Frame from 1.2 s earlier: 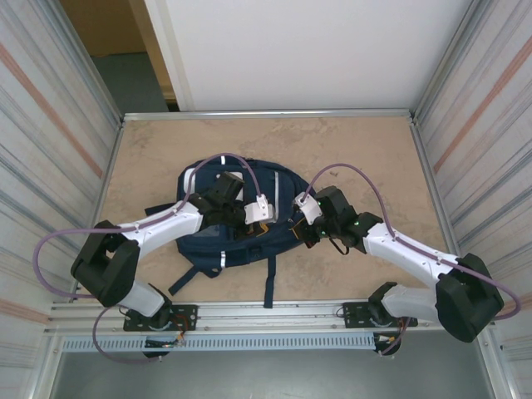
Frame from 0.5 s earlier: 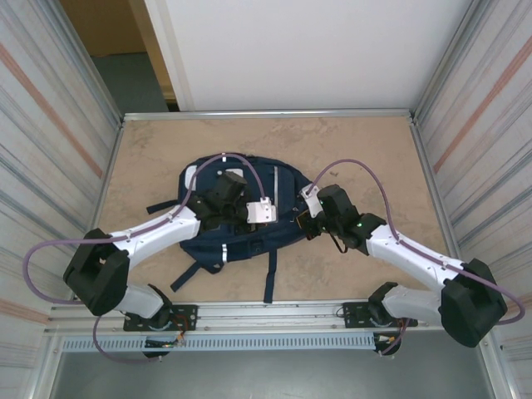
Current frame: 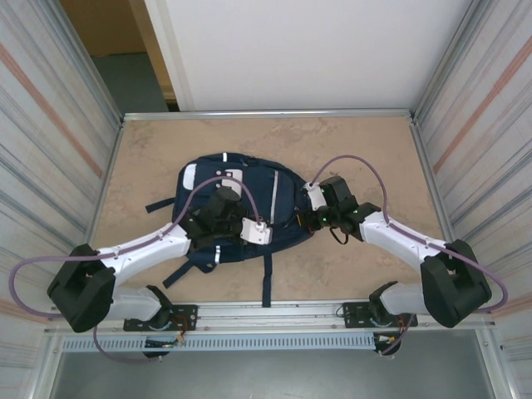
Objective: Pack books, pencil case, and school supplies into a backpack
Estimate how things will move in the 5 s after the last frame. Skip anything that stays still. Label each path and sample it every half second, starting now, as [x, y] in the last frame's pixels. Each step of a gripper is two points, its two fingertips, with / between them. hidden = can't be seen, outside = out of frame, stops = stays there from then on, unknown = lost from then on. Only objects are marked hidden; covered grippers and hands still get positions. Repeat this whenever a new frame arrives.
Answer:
navy backpack with white trim: [237, 209] [232, 191] [236, 182] [237, 182] [233, 186] [240, 183] [246, 183] [243, 188] [242, 189] [246, 187] [257, 190]
robot's left gripper: [262, 223]/[262, 224] [238, 196]/[240, 205] [203, 187]/[225, 194] [217, 206]/[232, 198] [214, 206]/[214, 206] [203, 200]/[204, 200] [180, 195]/[195, 188] [195, 211]/[210, 202] [204, 207]/[204, 207] [213, 205]/[213, 205] [242, 219]/[247, 217]
robot's right gripper: [302, 214]/[302, 214] [280, 218]/[281, 218] [255, 220]/[255, 220] [247, 225]/[247, 225] [249, 224]/[249, 224] [281, 211]/[281, 211] [256, 224]/[257, 224] [234, 233]/[234, 233] [245, 232]/[245, 232] [268, 217]/[268, 217] [307, 207]/[314, 204]

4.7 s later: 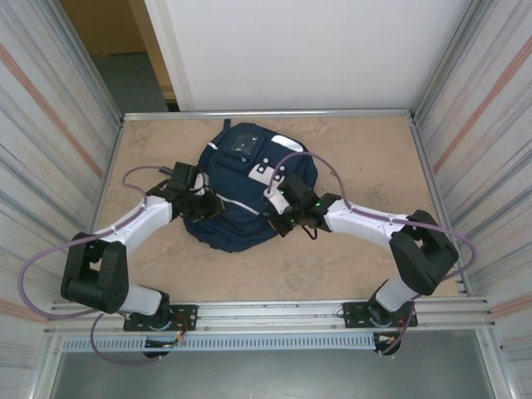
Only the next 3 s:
navy backpack with white trim: [249, 186] [262, 192] stops
robot's left gripper: [220, 208]/[220, 207] [241, 210]/[251, 206] [183, 180]/[214, 184] [163, 196]/[191, 197] [164, 191]/[192, 193] [164, 183]/[191, 186] [165, 184]/[192, 186]
robot's right gripper: [274, 217]/[274, 217] [331, 188]/[345, 186] [375, 192]/[407, 200] [357, 199]/[386, 203] [359, 182]/[387, 186] stops

